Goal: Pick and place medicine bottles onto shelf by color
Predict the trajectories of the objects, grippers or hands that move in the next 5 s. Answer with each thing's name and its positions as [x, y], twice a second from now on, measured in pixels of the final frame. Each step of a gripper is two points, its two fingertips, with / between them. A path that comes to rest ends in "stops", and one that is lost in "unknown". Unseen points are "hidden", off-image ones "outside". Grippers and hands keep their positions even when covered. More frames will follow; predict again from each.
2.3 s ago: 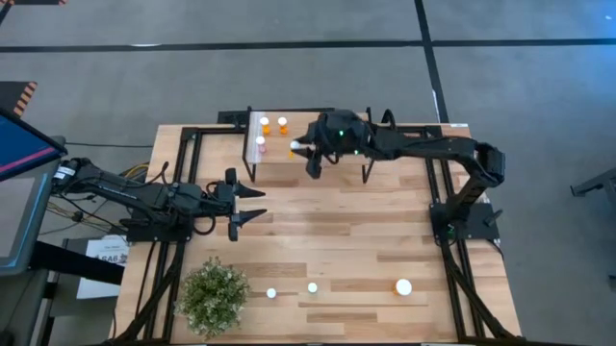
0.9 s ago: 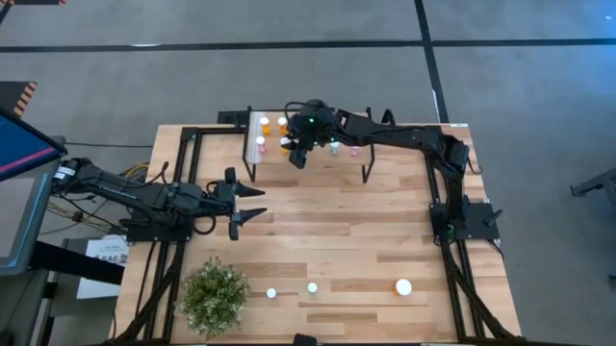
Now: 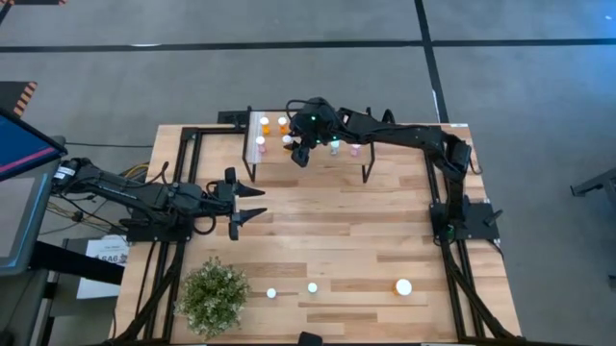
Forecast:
robot's right gripper: [284, 147]/[288, 135] [296, 149]/[300, 136] [320, 245]/[315, 229] [316, 292]/[310, 276] [314, 298]/[309, 283] [313, 295]/[308, 280] [315, 296]/[310, 281] [312, 289]/[308, 274] stops

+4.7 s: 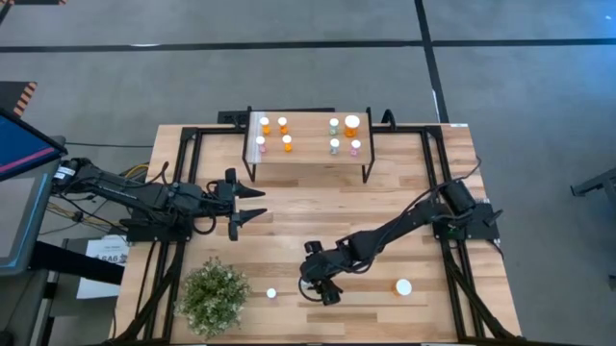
small teal bottle: [307, 284] [307, 284] [307, 283] hidden [306, 140] [307, 129] stops
robot's right gripper: [308, 291]/[304, 275] [307, 289]/[303, 275] [307, 285]/[304, 277] [299, 240]/[297, 231] [303, 145]/[305, 136] [304, 130]/[307, 122] [306, 125]/[309, 119] [305, 128]/[310, 119] [308, 127]/[313, 116] [306, 148]/[308, 134] [310, 222]/[307, 205]

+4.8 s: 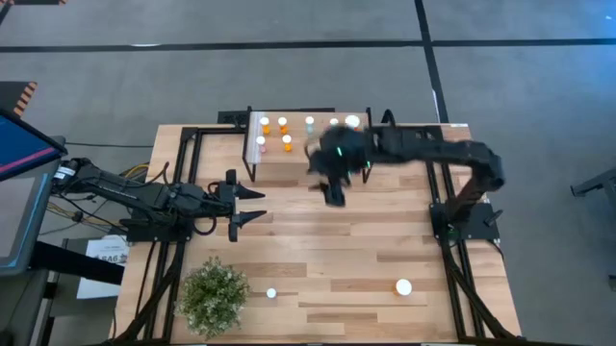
small pink bottle: [271, 292] [271, 292] [271, 292] [271, 292] [271, 292] [271, 291] [273, 285] [291, 222] [307, 162] [312, 142] [312, 143]
robot's right gripper: [309, 187]/[308, 170] [304, 274]/[298, 257] [281, 303]/[274, 287] [274, 306]/[267, 287] [273, 303]/[267, 284] [272, 299]/[268, 287] [273, 291]/[271, 283] [289, 232]/[288, 224] [306, 150]/[309, 143] [308, 142]/[311, 135] [309, 143]/[312, 136]

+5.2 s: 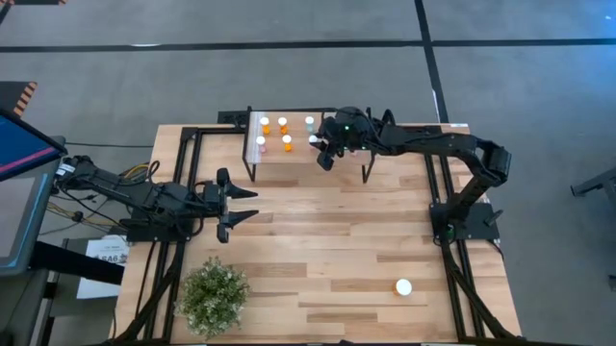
robot's right gripper: [310, 144]/[313, 137] [310, 146]/[314, 137] [310, 144]/[316, 133] [330, 173]/[332, 158] [384, 251]/[385, 234] [394, 270]/[398, 252] [398, 288]/[406, 264] [400, 295]/[409, 271] [403, 289]/[408, 272] [398, 282]/[403, 268] [381, 263]/[384, 249]

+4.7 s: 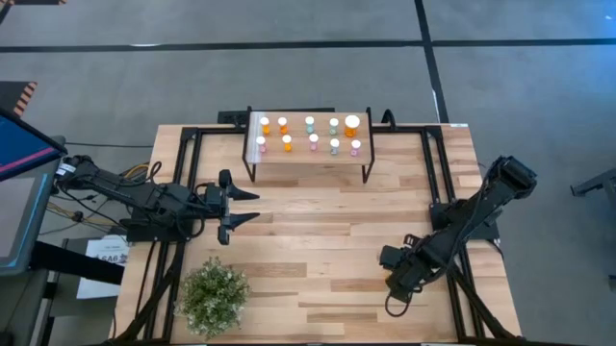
large orange bottle: hidden [354, 180] [352, 147] [353, 109] [357, 102] [359, 112] [359, 120] stops
robot's left gripper: [260, 198]/[260, 213] [260, 198]/[260, 213] [260, 199]/[260, 214] [259, 198]/[260, 213] [259, 198]/[260, 213] [259, 198]/[260, 213] [259, 198]/[260, 213] [259, 198]/[260, 213] [259, 198]/[260, 213] [259, 199]/[260, 213] [247, 187]/[247, 201]
robot's right gripper: [396, 279]/[400, 266] [368, 230]/[371, 217] [350, 143]/[355, 131] [350, 108]/[357, 98] [358, 105]/[367, 97] [361, 116]/[369, 108] [361, 124]/[368, 115] [360, 125]/[368, 115] [359, 122]/[368, 111] [361, 111]/[369, 100] [356, 132]/[361, 117]

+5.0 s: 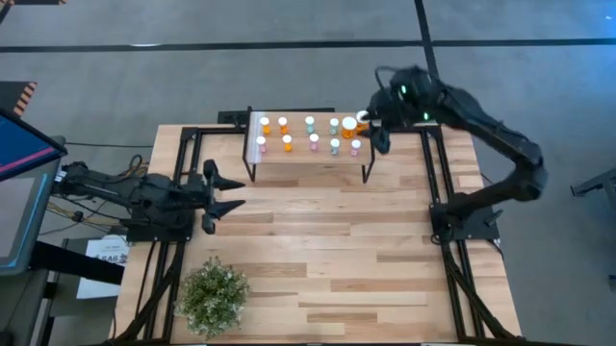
robot's left gripper: [247, 187]/[247, 201] [243, 186]/[244, 196] [234, 191]/[234, 196] [233, 201]/[233, 202] [235, 212]/[235, 212] [238, 217]/[238, 217] stops
robot's right gripper: [356, 132]/[361, 117] [351, 174]/[352, 158] [356, 184]/[356, 173] [360, 185]/[360, 185] [366, 188]/[366, 188] [367, 186]/[367, 186] [369, 178]/[369, 178] [380, 183]/[380, 183] [388, 188]/[388, 188] stops

